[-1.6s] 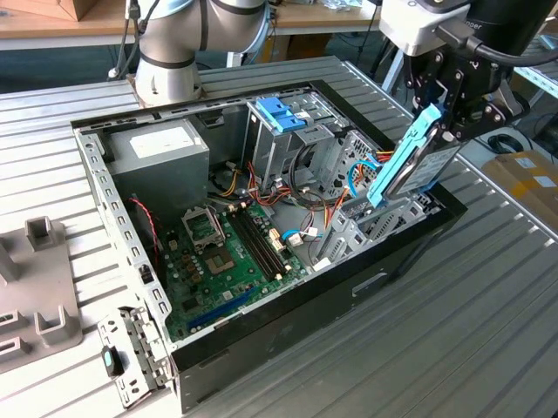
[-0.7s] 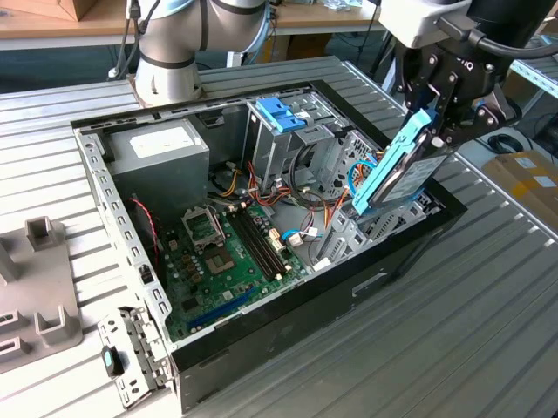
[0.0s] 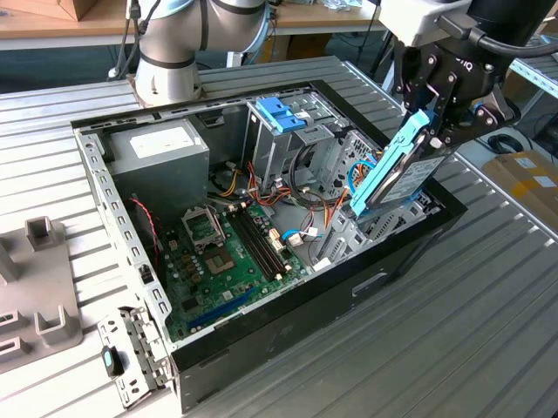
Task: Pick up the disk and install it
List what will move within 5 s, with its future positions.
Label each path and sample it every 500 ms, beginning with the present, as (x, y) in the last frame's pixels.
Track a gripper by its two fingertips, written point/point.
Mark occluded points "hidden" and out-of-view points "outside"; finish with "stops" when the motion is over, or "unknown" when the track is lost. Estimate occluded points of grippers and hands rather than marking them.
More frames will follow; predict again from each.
hard disk in blue caddy: (411, 156) (411, 156) (410, 155) (408, 154) (407, 153) (405, 153) (402, 155) (401, 158) stops
gripper: (411, 133)/(426, 150) (411, 133)/(426, 150) (411, 133)/(426, 150) (408, 131)/(424, 147) (407, 130)/(422, 146) (403, 130)/(419, 146) (401, 133)/(417, 149) (400, 135)/(416, 150) stops

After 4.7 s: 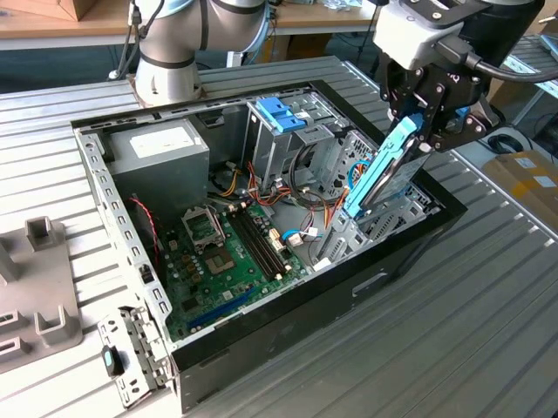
hard disk in blue caddy: (398, 160) (400, 160) (401, 159) (402, 159) (403, 159) (402, 160) (402, 162) (401, 163) (400, 165) (399, 168) (397, 171)

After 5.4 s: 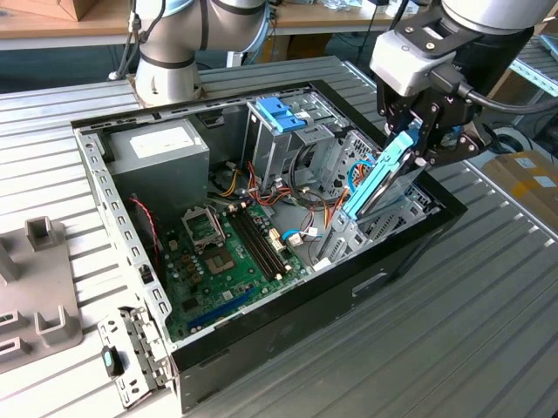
hard disk in blue caddy: (395, 174) (393, 176) (392, 179) (390, 181) (386, 188) (380, 196) (372, 210) (363, 224) stops
gripper: (395, 151)/(411, 167) (394, 153)/(409, 169) (392, 156)/(408, 172) (390, 159)/(406, 175) (390, 160)/(405, 175) (389, 159)/(406, 176) (389, 156)/(408, 176) (395, 145)/(416, 165) (397, 138)/(418, 159) (401, 142)/(412, 152) (411, 147)/(411, 147)

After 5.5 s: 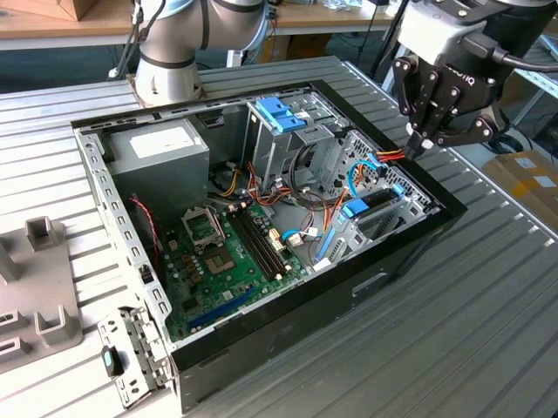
gripper: (416, 153)/(416, 153) (407, 157)/(407, 157) (398, 160)/(398, 160) (392, 156)/(392, 156) (392, 157)/(392, 157) (395, 158)/(395, 158) (398, 156)/(398, 156) (401, 154)/(402, 154) stops

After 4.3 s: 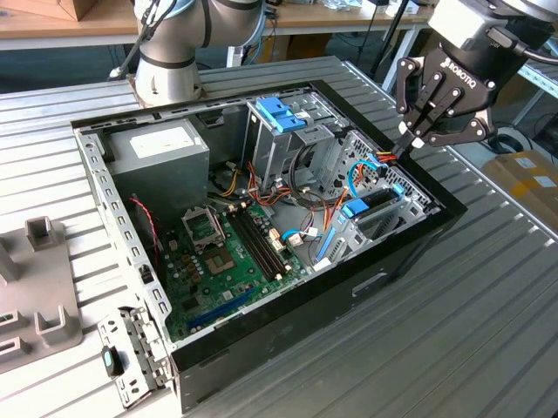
gripper: (403, 153)/(403, 153) (403, 153)/(404, 153) (405, 152)/(405, 152) (406, 152)/(406, 152) (408, 152)/(408, 152) (409, 152)/(409, 152) (410, 151)/(411, 152) (412, 151)/(412, 151) stops

